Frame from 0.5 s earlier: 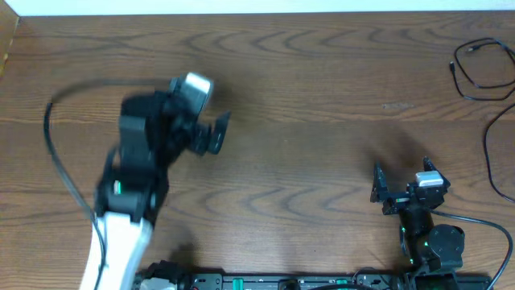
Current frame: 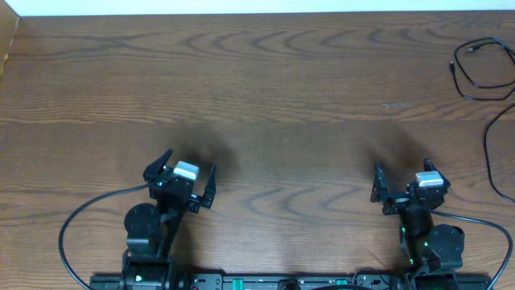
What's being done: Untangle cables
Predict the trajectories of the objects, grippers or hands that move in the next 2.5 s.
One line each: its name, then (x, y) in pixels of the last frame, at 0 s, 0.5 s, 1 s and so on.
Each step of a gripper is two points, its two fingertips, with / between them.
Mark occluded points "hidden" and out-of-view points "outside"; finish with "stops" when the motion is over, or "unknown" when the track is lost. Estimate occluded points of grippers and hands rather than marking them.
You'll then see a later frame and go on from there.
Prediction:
robot's left gripper: (172, 152)/(213, 167) (153, 164)/(196, 169) (147, 164)/(191, 166) stops

